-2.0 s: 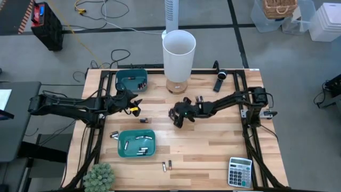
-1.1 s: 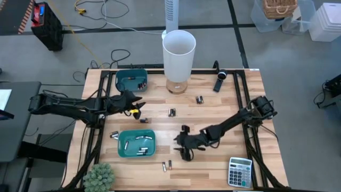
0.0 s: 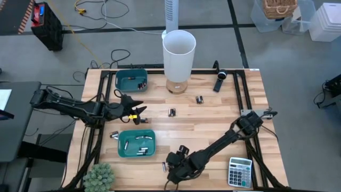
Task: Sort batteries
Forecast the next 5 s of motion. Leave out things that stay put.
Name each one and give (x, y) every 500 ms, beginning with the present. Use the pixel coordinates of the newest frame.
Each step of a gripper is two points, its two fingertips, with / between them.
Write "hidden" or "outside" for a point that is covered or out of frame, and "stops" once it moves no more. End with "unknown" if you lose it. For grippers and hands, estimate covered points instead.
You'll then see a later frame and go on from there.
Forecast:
robot's right gripper: (168, 166)/(172, 157) (168, 167)/(172, 159) (179, 175)/(180, 164) (197, 181)/(196, 172) (203, 175)/(203, 165) (208, 175)/(210, 165) (220, 188)/(223, 177) (224, 190)/(227, 180) (224, 189)/(227, 179) (223, 187)/(227, 178) (224, 189)/(226, 181)

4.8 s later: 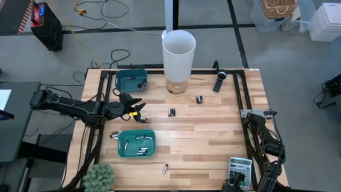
robot's right gripper: (224, 187)/(227, 179) (224, 188)/(226, 182) (223, 186)/(224, 181) (219, 181)/(220, 177) (213, 174)/(213, 170) (204, 167)/(204, 163) (199, 161)/(199, 156) (216, 151)/(217, 144) (220, 147)/(222, 141) (221, 143)/(222, 137) (221, 140)/(222, 138)

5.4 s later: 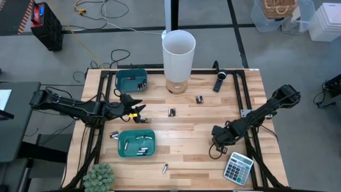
black and copper battery: hidden hidden hidden (181, 114) (160, 100) hidden hidden hidden (127, 79) stops
white lamp with wooden base: (178, 60) (178, 60) (178, 60) (178, 60) (179, 60) (179, 60) (179, 59) (180, 59) (178, 60) (178, 60) (191, 56)
robot's left gripper: (143, 100)/(146, 105) (143, 100)/(146, 105) (143, 100)/(146, 105) (143, 95)/(146, 99) (139, 91)/(144, 94) (135, 86)/(139, 89) (133, 83)/(137, 86) (134, 84)/(138, 87) stops
robot's right gripper: (220, 139)/(220, 138) (217, 137)/(217, 136) (205, 131)/(205, 131) (182, 110)/(182, 110) (153, 96)/(154, 96) (140, 82)/(140, 82) (135, 77)/(135, 76) (135, 76)/(138, 70) (139, 85)/(139, 79) (138, 92)/(139, 86) (160, 91)/(161, 86)

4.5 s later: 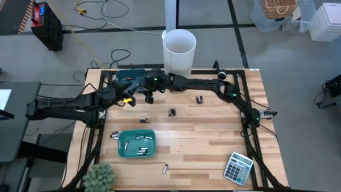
white lamp with wooden base: (178, 60) (191, 56) (197, 55) (193, 57) (189, 59) stops
robot's left gripper: (133, 83)/(137, 87) (134, 85)/(138, 89) (132, 96)/(136, 99) (133, 95)/(137, 98) (132, 95)/(136, 99) (132, 95)/(136, 99) (120, 110)/(124, 114) (112, 120)/(113, 125) (111, 123)/(112, 130) (109, 130)/(111, 138) (110, 132)/(112, 140)
robot's right gripper: (138, 92)/(139, 86) (160, 91)/(161, 86) (166, 90)/(166, 84) (163, 94)/(163, 88) (163, 94)/(163, 89) (155, 107)/(154, 101) (152, 115)/(150, 108) stops

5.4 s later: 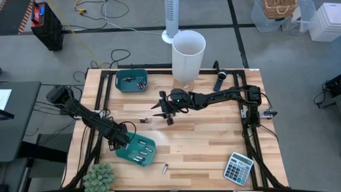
robot's left gripper: (111, 131)/(113, 139) (115, 133)/(117, 140) (113, 131)/(115, 139) (110, 128)/(113, 135) (113, 129)/(116, 136) (113, 123)/(116, 130) (119, 120)/(120, 126) (121, 121)/(122, 127) (124, 123)/(125, 129) stops

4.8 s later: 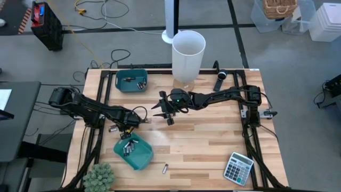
robot's left gripper: (124, 125)/(125, 126) (124, 125)/(124, 126) (124, 124)/(124, 125) (124, 121)/(125, 122) (132, 133)/(132, 134) (135, 145)/(135, 148) (135, 142)/(136, 148) (137, 129)/(138, 134) (139, 125)/(140, 130) stops
robot's right gripper: (153, 116)/(152, 109) (153, 116)/(152, 109) (153, 116)/(152, 109) (154, 116)/(152, 109) (154, 111)/(153, 105) (154, 111)/(153, 104) (162, 116)/(160, 110) (173, 114)/(172, 107) (174, 114)/(173, 106) (174, 115)/(173, 107) (176, 119)/(173, 111)

